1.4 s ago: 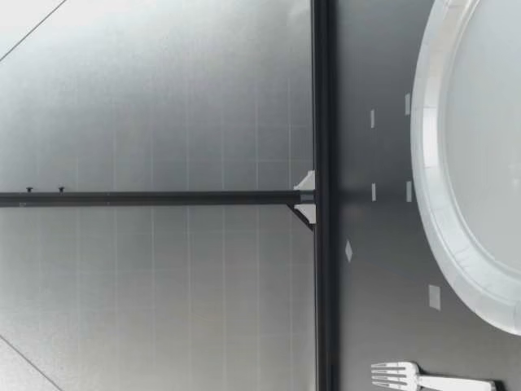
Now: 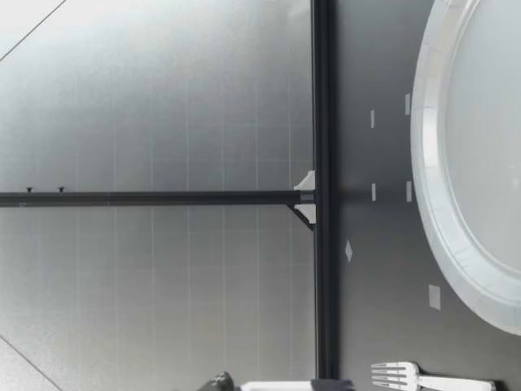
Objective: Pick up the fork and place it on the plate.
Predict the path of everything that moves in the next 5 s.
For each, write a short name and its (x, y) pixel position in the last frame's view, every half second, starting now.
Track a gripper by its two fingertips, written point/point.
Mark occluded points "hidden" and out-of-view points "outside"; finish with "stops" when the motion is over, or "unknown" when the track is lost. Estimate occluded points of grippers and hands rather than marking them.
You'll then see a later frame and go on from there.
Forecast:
silver fork: (432, 380) (432, 380) (432, 380) (432, 380) (426, 374) (420, 369) (296, 258) (143, 121) (14, 9) (5, 2) hidden
robot's left gripper: outside/(349, 379) outside/(394, 366) outside/(405, 348) outside/(414, 344) (437, 389)/(423, 352) (436, 387)/(431, 369) (201, 229)/(198, 225) (22, 66)/(15, 62) outside outside outside
robot's right gripper: outside outside outside outside outside outside outside outside outside/(127, 6) outside/(91, 3) outside/(77, 19)

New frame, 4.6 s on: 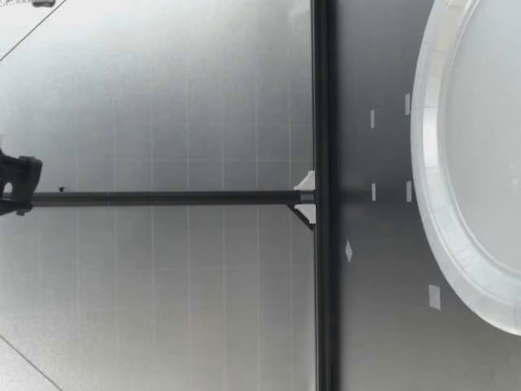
silver fork: (4, 1) hidden hidden hidden hidden hidden hidden hidden (475, 7) hidden hidden
robot's left gripper: outside outside outside outside (28, 55)/outside (34, 110)/outside (74, 257)/outside (82, 298)/outside (86, 344)/outside (91, 356)/outside (95, 368)/outside
robot's right gripper: outside outside/(77, 23) outside outside outside outside outside outside outside outside outside

